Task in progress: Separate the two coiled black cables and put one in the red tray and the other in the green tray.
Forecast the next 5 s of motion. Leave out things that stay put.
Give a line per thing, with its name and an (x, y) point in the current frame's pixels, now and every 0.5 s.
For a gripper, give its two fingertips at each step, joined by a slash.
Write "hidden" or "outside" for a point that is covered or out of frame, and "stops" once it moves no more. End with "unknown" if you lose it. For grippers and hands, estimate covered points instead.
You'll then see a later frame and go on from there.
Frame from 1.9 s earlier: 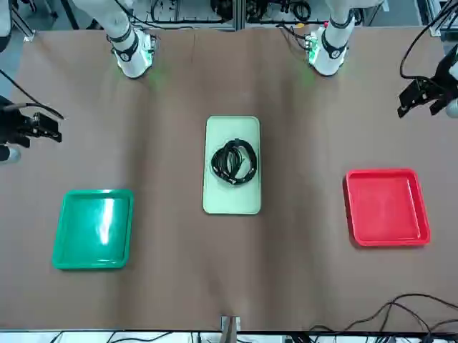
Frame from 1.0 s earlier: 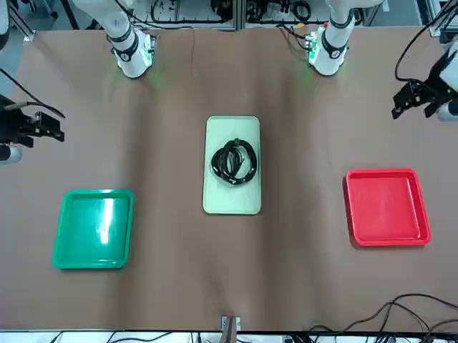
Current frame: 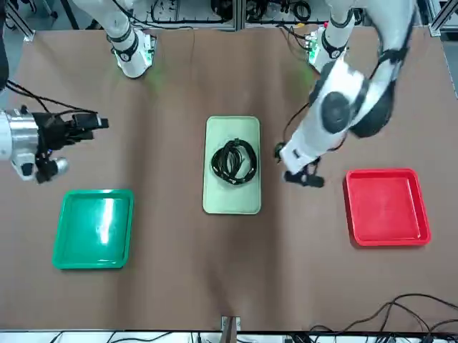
small coiled black cable: (226, 163) (226, 163) (226, 163) (226, 163) (226, 163) (226, 163) (225, 168) (224, 172) (225, 161) (226, 147) (227, 129)
large coiled black cable: (238, 161) (238, 161) (238, 161) (238, 161) (238, 161) (238, 161) (238, 164) (236, 167) (237, 156) (237, 141) (239, 123)
left gripper: (108, 126)/(107, 121) (128, 122)/(127, 116) (148, 127)/(147, 121) (160, 131)/(158, 125) (162, 131)/(160, 126) (173, 132)/(171, 127) (177, 133)/(175, 127) (177, 133)/(175, 128) (183, 141)/(183, 133) (189, 152)/(193, 139) (195, 160)/(199, 143)
right gripper: (278, 161)/(276, 154) (255, 182)/(253, 174) (240, 184)/(245, 177) (233, 179)/(241, 172) (231, 179)/(239, 172) (231, 178)/(236, 173) (231, 180)/(235, 176) (231, 179)/(234, 175) (233, 165)/(237, 161) (236, 147)/(240, 144) (240, 128)/(244, 124)

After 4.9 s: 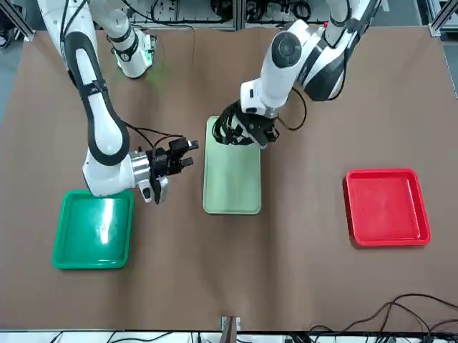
small coiled black cable: (227, 129) (227, 128) (228, 127) (228, 126) (229, 126) (228, 128) (208, 138) (188, 149) (168, 159) (135, 182) (113, 199)
large coiled black cable: (239, 123) (240, 122) (241, 120) (242, 119) (242, 119) (242, 119) (243, 120) (243, 121) (244, 122) (278, 143) (313, 161)
left gripper: (193, 161)/(198, 144) (201, 154)/(204, 137) (209, 147)/(209, 131) (218, 138)/(217, 123) (221, 132)/(220, 127) (220, 133)/(218, 128) (198, 142)/(197, 137) (177, 151)/(175, 146) (155, 159)/(153, 154) (121, 179)/(120, 174) (99, 194)/(98, 189)
right gripper: (240, 128)/(243, 124) (242, 126)/(245, 123) (244, 124)/(247, 121) (245, 123)/(249, 119) (245, 123)/(249, 119) (245, 123)/(249, 119) (247, 123)/(250, 120) (248, 124)/(251, 120) (249, 124)/(253, 121) (289, 146)/(292, 141) (328, 163)/(330, 158)

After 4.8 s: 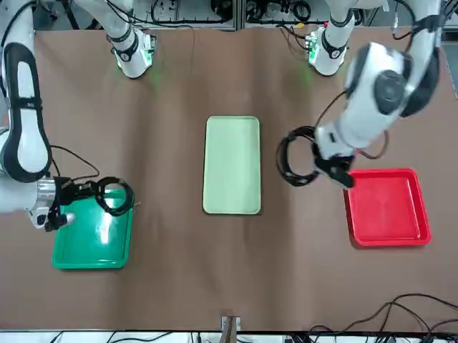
small coiled black cable: (114, 196) (110, 205) (106, 214) (103, 222) stops
large coiled black cable: (298, 156) (334, 169) (369, 181) (397, 193) (394, 200) (391, 206) stops
left gripper: (101, 191)/(99, 186) (97, 199)/(95, 194) (92, 208)/(91, 203) (88, 215)/(87, 210) (83, 216)/(80, 208) (80, 214)/(77, 206) (85, 197)/(85, 191) (71, 161)/(71, 154) (51, 141)/(52, 134) (42, 137)/(43, 129) (41, 136)/(42, 129)
right gripper: (313, 159)/(315, 154) (351, 169)/(352, 164) (388, 180)/(388, 174) (418, 189)/(417, 183) (412, 194)/(412, 187) (410, 199)/(411, 190) (418, 201)/(419, 188) (417, 194)/(418, 181) (409, 168)/(410, 154) (407, 139)/(408, 124) (404, 131)/(404, 119)

